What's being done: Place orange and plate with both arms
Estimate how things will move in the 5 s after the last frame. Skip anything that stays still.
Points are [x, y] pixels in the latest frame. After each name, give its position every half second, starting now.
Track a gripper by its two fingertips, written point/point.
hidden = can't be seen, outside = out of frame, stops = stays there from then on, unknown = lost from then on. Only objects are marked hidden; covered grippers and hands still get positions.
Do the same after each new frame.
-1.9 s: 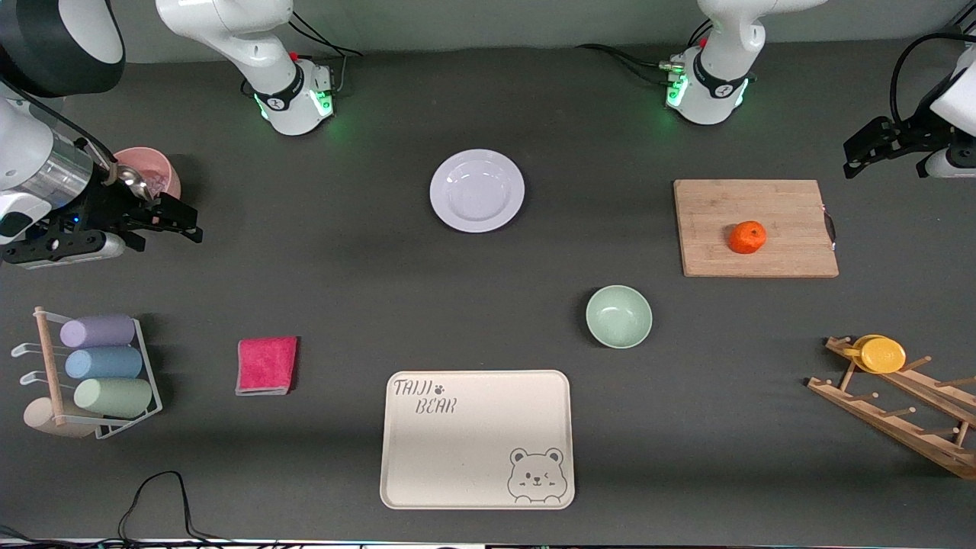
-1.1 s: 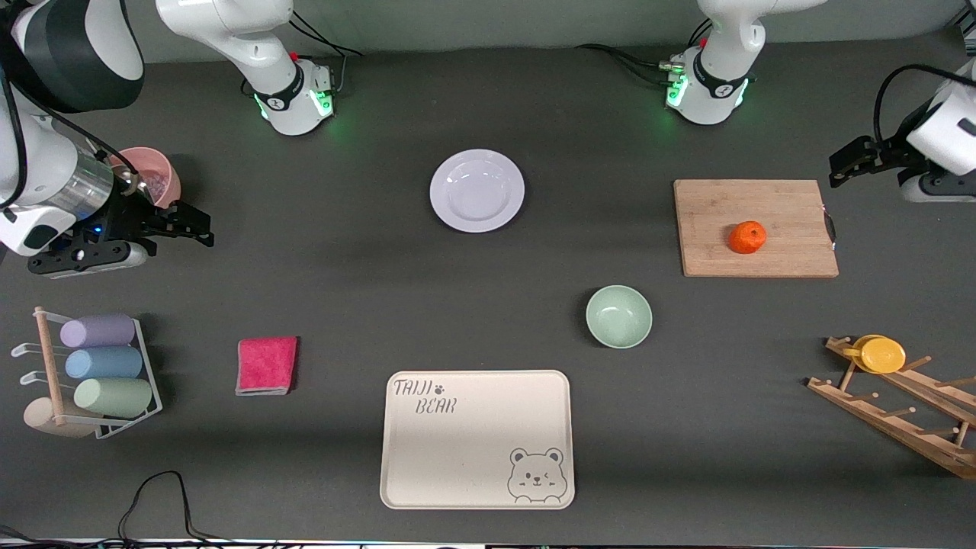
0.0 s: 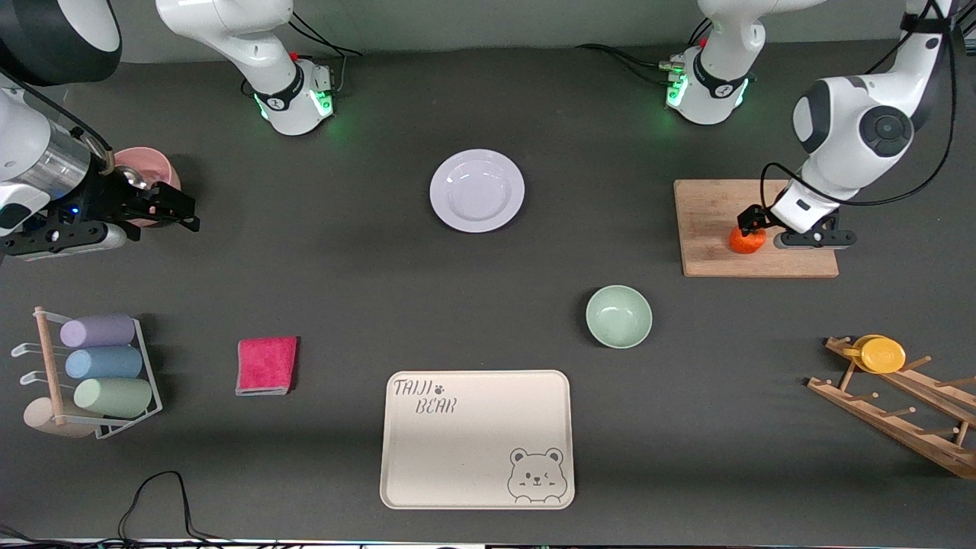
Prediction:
orange: [747, 236] [747, 236] [747, 236] [748, 236] [766, 227] [777, 199] [737, 168] [620, 138] [548, 135] [505, 143] [485, 170]
robot's left gripper: [745, 233]/[788, 232] [732, 239]/[772, 238] [726, 239]/[765, 238] [731, 240]/[760, 240] [750, 229]/[782, 228] [758, 196]/[798, 197] [713, 166]/[754, 166] [598, 139]/[638, 133] [527, 138]/[564, 132] [487, 147]/[520, 140] [461, 184]/[489, 176]
robot's right gripper: [141, 235]/[196, 226] [140, 250]/[194, 242] [139, 259]/[194, 251] [141, 254]/[196, 246] [155, 260]/[211, 250] [155, 276]/[211, 266] [142, 289]/[199, 281] [156, 300]/[210, 291] [218, 300]/[259, 298] [289, 289]/[314, 293] [328, 276]/[341, 278]

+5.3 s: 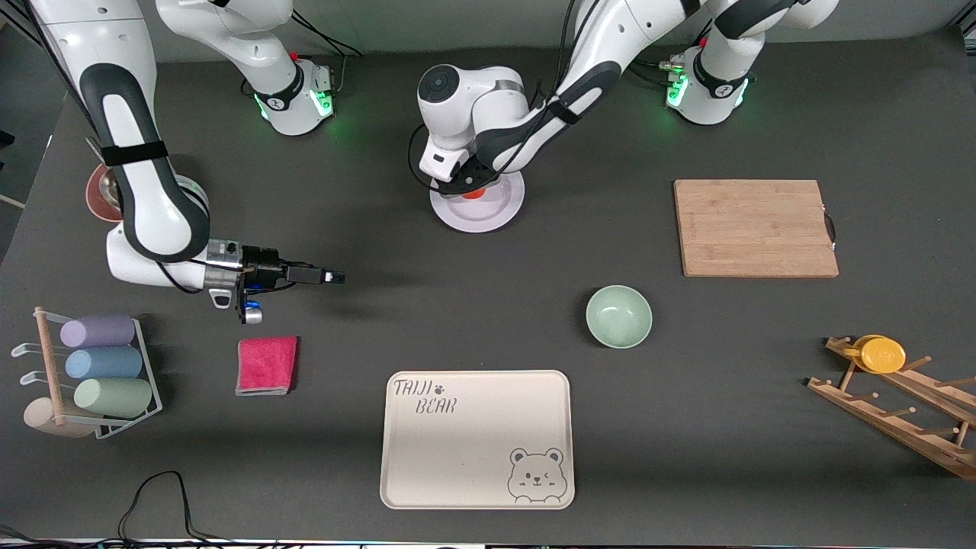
robot's left gripper: [456, 188]/[484, 180] [457, 190]/[484, 181] [460, 194]/[488, 185] [472, 198]/[509, 184] [516, 209]/[560, 195] [634, 225]/[689, 209] [768, 239]/[828, 232] [774, 223]/[835, 220] [796, 224]/[858, 226] [809, 235]/[873, 239] [824, 240]/[890, 243]
robot's right gripper: [333, 273]/[344, 277] [354, 263]/[361, 264] [367, 251]/[374, 249] [378, 229]/[385, 225] [395, 215]/[402, 208] [412, 206]/[421, 197] [424, 198]/[434, 183] [430, 198]/[441, 178] [435, 201]/[447, 181] [445, 202]/[452, 187] [449, 201]/[452, 196]

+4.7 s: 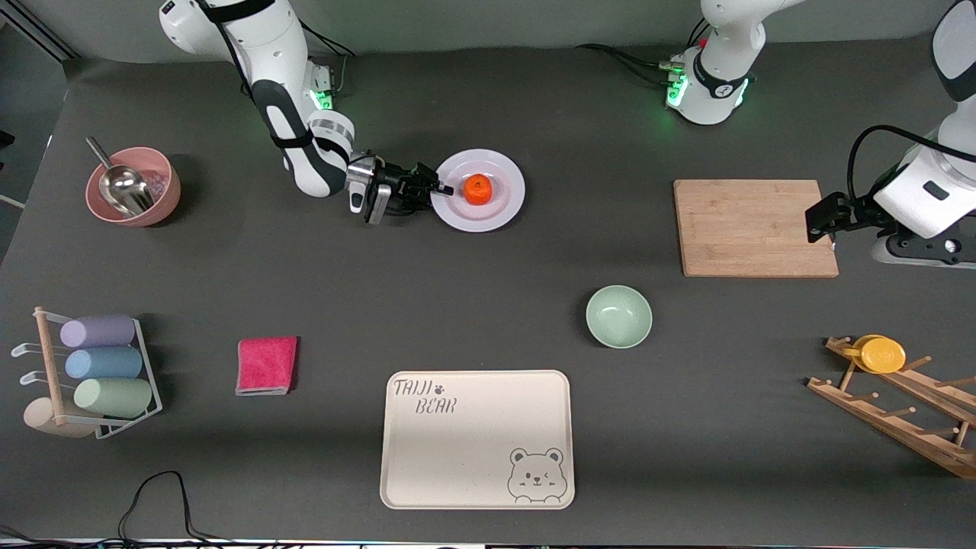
orange: [477, 189] [480, 185] [481, 190] [483, 209] [473, 255] [450, 337] [446, 393] [451, 434] [451, 440] stops
pale lavender plate: [477, 191] [480, 189] [481, 194] [483, 213] [473, 259] [452, 338] [450, 393] [456, 436] stops
robot's left gripper: [813, 237]/[878, 241] [824, 241]/[889, 244] [818, 236]/[883, 239] [817, 236]/[882, 238] [817, 236]/[882, 238] [815, 237]/[879, 237] [819, 224]/[885, 223] [820, 220]/[886, 219] [813, 220]/[877, 220] [802, 220]/[866, 222] [806, 221]/[870, 222]
robot's right gripper: [447, 202]/[453, 191] [451, 201]/[452, 199] [451, 204]/[452, 202] [456, 218]/[456, 217] [440, 267]/[440, 266] [409, 343]/[410, 343] [415, 406]/[416, 406] [419, 434]/[420, 434] [418, 439]/[419, 439] [420, 440]/[426, 442] [387, 447]/[405, 448]

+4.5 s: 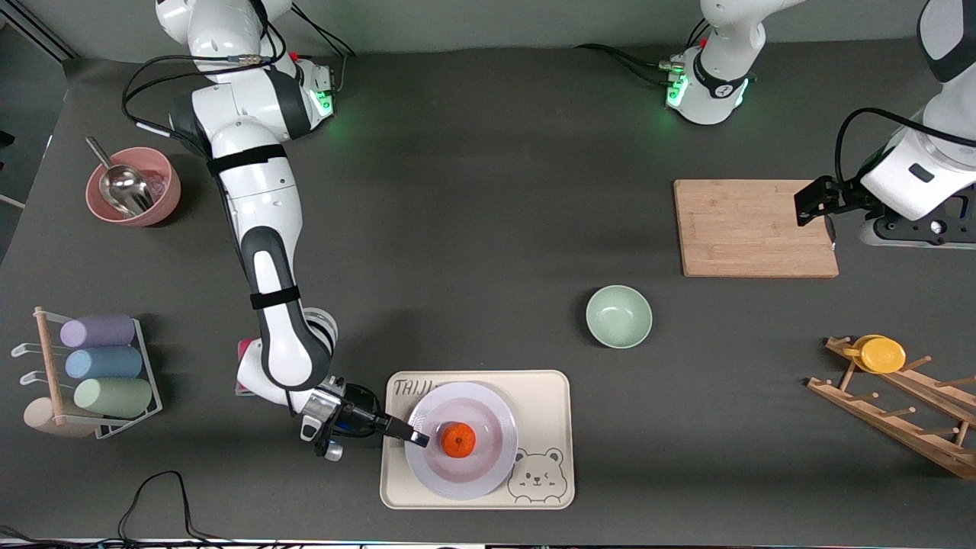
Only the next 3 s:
robot's right gripper: [420, 440]/[426, 442] [387, 447]/[404, 448] [313, 427]/[345, 420] [226, 379]/[273, 364] [173, 330]/[231, 314] [119, 316]/[175, 302] [110, 282]/[166, 266]

